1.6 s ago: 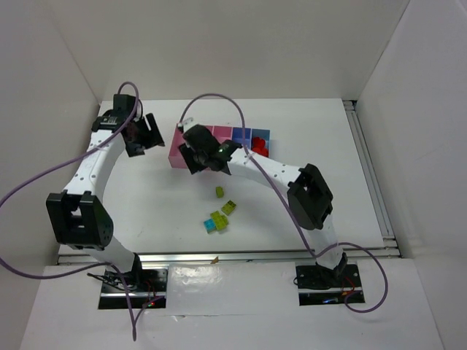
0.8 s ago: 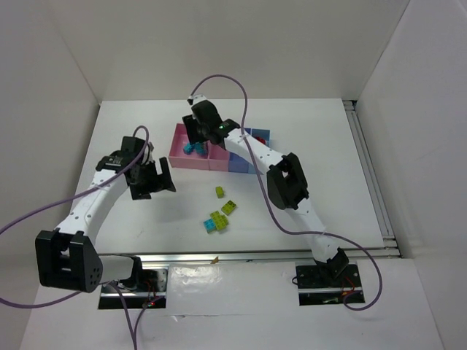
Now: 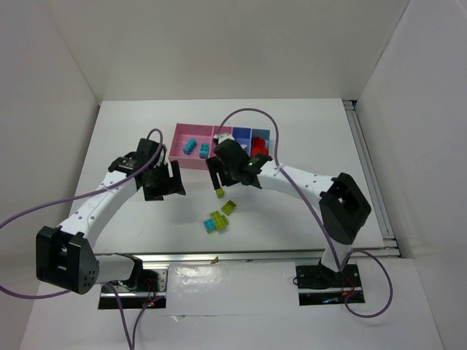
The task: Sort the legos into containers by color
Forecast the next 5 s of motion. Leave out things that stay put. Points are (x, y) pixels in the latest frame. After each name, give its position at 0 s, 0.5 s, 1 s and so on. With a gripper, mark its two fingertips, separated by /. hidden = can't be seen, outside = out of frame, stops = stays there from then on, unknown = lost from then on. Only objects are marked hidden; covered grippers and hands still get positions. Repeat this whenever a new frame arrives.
small lime green lego brick: (220, 192) hidden hidden (221, 151) (219, 152) (217, 153) (217, 153) (217, 153) (217, 153) (217, 153) hidden
lime green lego brick: (229, 207) (229, 207) (229, 207) (229, 207) (229, 207) (229, 207) (229, 207) (230, 210) (233, 214) (237, 214) hidden
robot's left gripper: (163, 198)/(184, 193) (162, 195)/(183, 190) (161, 193)/(182, 188) (162, 193)/(183, 188) (163, 188)/(183, 183) (165, 188)/(185, 183) (163, 191)/(184, 186) stops
robot's right gripper: (215, 182)/(232, 176) (215, 194)/(227, 189) (212, 173)/(217, 171) (215, 138)/(221, 137) (228, 153)/(240, 151) (226, 191)/(246, 191) (223, 202)/(241, 204) (231, 204)/(249, 205) (227, 211)/(247, 208) (232, 214)/(248, 211) (234, 206)/(243, 205)

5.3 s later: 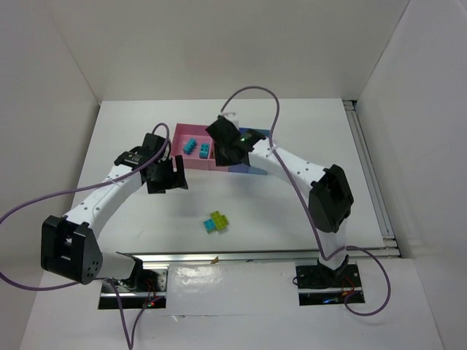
square teal lego brick: (209, 225) (209, 225) (209, 225) (209, 225) (209, 226) (208, 226) (208, 213) (224, 180) (230, 177) (232, 176) (228, 178)
lime green lego brick: (215, 226) (215, 226) (215, 226) (215, 226) (215, 226) (213, 227) hidden (224, 181) (231, 179) (233, 179) (229, 181)
long lime green lego brick: (218, 220) (218, 220) (218, 220) (218, 220) (218, 220) hidden hidden (231, 174) (235, 174) stops
robot's left gripper: (165, 191)/(186, 187) (164, 186)/(185, 182) (163, 187)/(184, 183) (167, 203)/(187, 200) (165, 205)/(186, 202) (164, 205)/(185, 202) (164, 204)/(185, 202) (197, 180)/(215, 188) (214, 177)/(230, 191) (221, 174)/(231, 183) (226, 179)/(232, 185)
robot's right gripper: (222, 161)/(230, 160) (215, 141)/(227, 140) (228, 158)/(243, 156) (215, 215)/(230, 206) (215, 229)/(227, 219) (215, 229)/(223, 224) (218, 216)/(225, 212) (233, 186)/(240, 184) (235, 183)/(240, 183) (235, 184)/(240, 185) (237, 188)/(242, 188)

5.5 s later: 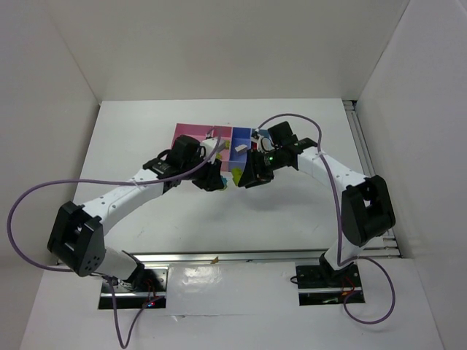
square teal lego brick: (223, 182) (207, 181) hidden (198, 190) (206, 172) (208, 152) (207, 149) (207, 148) (205, 151) (204, 157) (206, 157)
lime green lego brick: (222, 186) (207, 185) (198, 195) (200, 194) (206, 177) (209, 158) (208, 156) (208, 155) (206, 158) (205, 164) (207, 164)
long lime green lego brick: (237, 176) (234, 182) (238, 184) (246, 188) stops
robot's left gripper: (216, 181)/(223, 185) (199, 176)/(207, 177) (193, 194)/(200, 194) (195, 193)/(203, 193) (203, 176)/(207, 174) (207, 157)/(207, 154) (207, 154)/(206, 152) (207, 154)/(206, 152) (206, 156)/(206, 154) (206, 155)/(206, 152) (206, 161)/(207, 158)
robot's right gripper: (239, 185)/(245, 186) (237, 187)/(244, 187) (240, 194)/(247, 193) (242, 199)/(256, 196) (235, 185)/(253, 181) (218, 161)/(229, 160) (213, 156)/(219, 157) (211, 153)/(214, 155) (210, 156)/(212, 157) (210, 162)/(212, 163) (212, 160)/(215, 162)

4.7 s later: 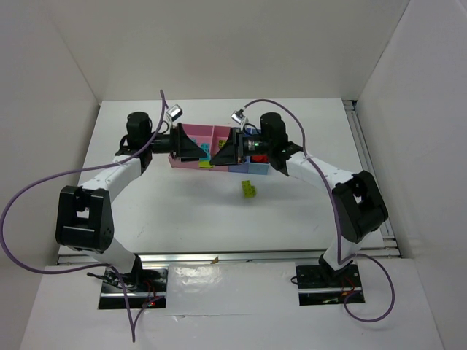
small lime green lego brick: hidden hidden hidden hidden (217, 157) (217, 157) (221, 149) (221, 148) (221, 148) (221, 148) hidden
square teal lego brick: (205, 157) (207, 157) (210, 157) (203, 143) (194, 133) (195, 149) (196, 150) (196, 150) (196, 150) (196, 150) hidden
lime green lego brick: (206, 164) (208, 164) (210, 164) (217, 154) (222, 133) (222, 142) stops
long lime green lego brick: (247, 189) (247, 189) (247, 189) (247, 189) (247, 189) (247, 189) (247, 189) (245, 187) (243, 185) (241, 183) (247, 156)
small lime green lego brick: (252, 191) (252, 191) (252, 191) (252, 191) (252, 191) (252, 191) (252, 191) hidden hidden hidden (244, 160)
robot's left gripper: (206, 158)/(206, 154) (207, 160)/(208, 157) (211, 160)/(211, 158) (212, 154)/(213, 151) (191, 137)/(196, 133) (183, 144)/(197, 134) (183, 136)/(199, 129) (180, 150)/(197, 144) (181, 151)/(198, 145) (181, 151)/(198, 146) (203, 151)/(219, 159)
robot's right gripper: (211, 162)/(213, 163) (213, 161)/(215, 162) (214, 162)/(216, 163) (220, 177)/(224, 177) (223, 134)/(230, 134) (221, 137)/(232, 138) (230, 148)/(243, 147) (237, 185)/(256, 182) (241, 193)/(255, 190) (241, 189)/(249, 188) (245, 157)/(249, 158)

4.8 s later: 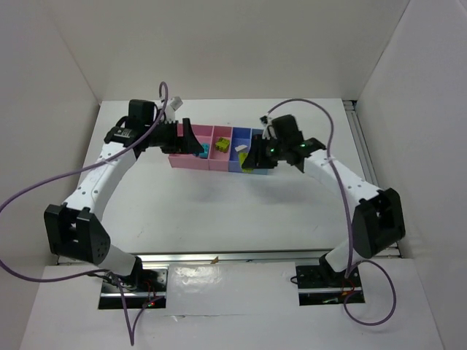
long lime green lego brick: (245, 162) (249, 151) (255, 145) (256, 143) (255, 144) (253, 144) (247, 133) (232, 124) (224, 138) (223, 143) (222, 147)
small lime green lego brick: (246, 165) (244, 154) (249, 148) (250, 147) (249, 147) (248, 147) (242, 148) hidden hidden hidden hidden
robot's left gripper: (187, 149)/(203, 150) (219, 155)/(234, 170) (228, 146)/(242, 161) (236, 145)/(248, 161) (246, 145)/(256, 159) (244, 147)/(250, 155) (222, 150)/(228, 156) (188, 155)/(195, 156) (187, 146)/(195, 145) (202, 141)/(210, 141) (213, 149)/(228, 148)
robot's right gripper: (243, 167)/(249, 167) (251, 152)/(252, 155) (257, 147)/(257, 150) (258, 145)/(258, 148) (254, 147)/(254, 150) (253, 147)/(253, 151) (253, 134)/(256, 137) (224, 131)/(230, 133) (219, 140)/(231, 142) (229, 134)/(250, 137) (283, 124)/(307, 132)

